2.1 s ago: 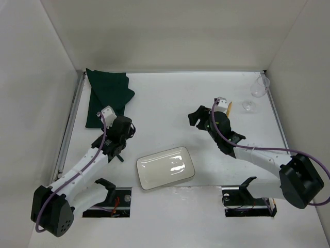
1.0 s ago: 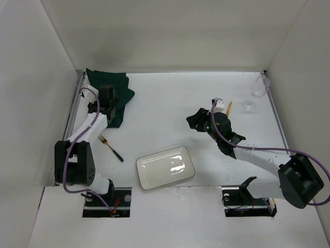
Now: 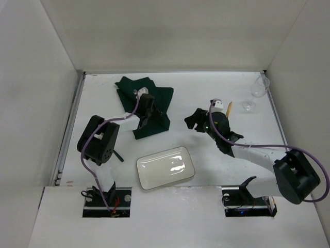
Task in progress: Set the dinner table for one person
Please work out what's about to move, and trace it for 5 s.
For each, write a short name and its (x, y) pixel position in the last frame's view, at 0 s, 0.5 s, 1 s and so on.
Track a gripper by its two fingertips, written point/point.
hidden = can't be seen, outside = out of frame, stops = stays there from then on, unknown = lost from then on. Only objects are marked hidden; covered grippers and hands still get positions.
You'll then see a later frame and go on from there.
dark green cloth placemat: (146, 106) (150, 108) (150, 108) (152, 108) (162, 107) (172, 110) (167, 115) (167, 119) (171, 120) stops
robot's left gripper: (160, 113)/(161, 112) (148, 117)/(154, 114) (128, 137)/(134, 132) (130, 137)/(135, 132) (134, 132)/(135, 131) (131, 134)/(132, 133) (126, 141)/(127, 140) (123, 144)/(124, 142) (120, 142)/(124, 139) (128, 145)/(130, 143) (125, 139)/(126, 138)
robot's right gripper: (185, 119)/(195, 120) (176, 109)/(185, 113) (174, 109)/(180, 114) (175, 107)/(176, 108) (202, 97)/(202, 97) (209, 127)/(209, 127) (208, 134)/(208, 134) (210, 138)/(210, 138) (209, 139)/(216, 144) (206, 141)/(214, 144) (185, 160)/(195, 160)

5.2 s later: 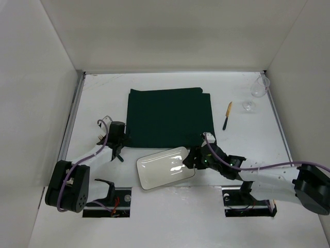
white rectangular plate: (166, 168) (163, 167) (161, 159) (161, 135) (163, 126) (165, 118) (168, 115) stops
robot's left gripper: (125, 139)/(127, 137) (121, 137)/(124, 134) (117, 135)/(120, 132) (118, 136)/(121, 132) (120, 136)/(123, 133) (122, 137)/(125, 133) (122, 137)/(126, 133) (124, 141)/(128, 137) (126, 140)/(128, 138) (128, 143)/(129, 142) (122, 139)/(127, 135)
robot's right gripper: (183, 162)/(192, 161) (183, 161)/(185, 161) (184, 159)/(184, 159) (182, 131)/(182, 131) (186, 118)/(186, 118) (186, 118)/(186, 119) (188, 116)/(188, 116) (186, 112)/(186, 112) (185, 110)/(190, 114) (190, 105)/(197, 109) (188, 104)/(189, 105)

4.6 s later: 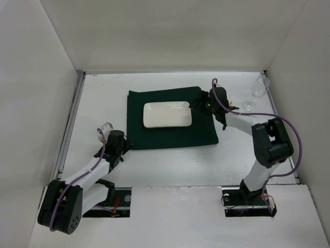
clear wine glass: (256, 93) (256, 93) (256, 93) (256, 93) (256, 93) (256, 93) (255, 94) (239, 88) (220, 80) (203, 84) (202, 86)
robot's left gripper: (128, 143)/(129, 142) (122, 134)/(126, 131) (157, 133)/(160, 133) (162, 131)/(166, 131) stops
robot's right gripper: (189, 106)/(197, 110) (191, 100)/(191, 100) (244, 89)/(246, 90) (270, 75)/(276, 80) (267, 82)/(273, 86) (267, 85)/(269, 86) (268, 86)/(268, 86) (268, 85)/(268, 85) (236, 69)/(236, 69) (213, 73)/(213, 73) (211, 75)/(211, 75)

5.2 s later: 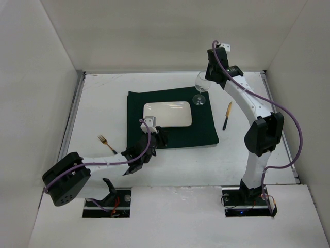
gold knife with dark handle: (227, 116) (227, 116) (227, 116) (227, 116) (228, 116) (228, 116) (232, 107) (208, 116) (201, 120) (200, 122) (200, 124)
robot's right gripper: (211, 75)/(211, 75) (211, 76)/(211, 76) (209, 75)/(215, 76) (228, 87)/(228, 87) (224, 121)/(228, 123) (225, 125)/(228, 126) (229, 119)/(230, 120) (206, 124)/(207, 124) (201, 130)/(202, 130) (201, 133)/(202, 133) (200, 136)/(201, 136)

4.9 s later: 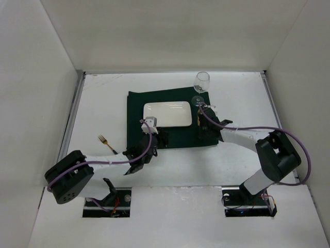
gold fork with dark handle: (111, 148) (111, 148) (111, 148) hidden hidden hidden hidden hidden hidden hidden (137, 127)
robot's left gripper: (162, 133)/(168, 133) (162, 132)/(168, 132) (136, 126)/(142, 123) (114, 152)/(119, 148) (117, 160)/(120, 157) (118, 151)/(121, 149) (138, 134)/(141, 133) (139, 136)/(141, 136) (137, 138)/(140, 138) (135, 138)/(140, 138) (132, 129)/(138, 128)
robot's right gripper: (200, 136)/(201, 136) (198, 135)/(206, 136) (202, 123)/(202, 123) (199, 125)/(203, 125) (195, 129)/(199, 129) (196, 127)/(200, 127) (197, 126)/(201, 127) (197, 126)/(201, 127) (197, 126)/(201, 127) (198, 125)/(203, 126) (207, 122)/(215, 124)

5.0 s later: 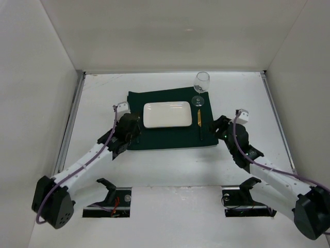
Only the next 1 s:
robot's left gripper: (130, 129)/(137, 127) (105, 139)/(112, 133) (106, 145)/(112, 139)
robot's right gripper: (209, 122)/(218, 124) (236, 119)/(242, 125) (231, 126)/(231, 127)

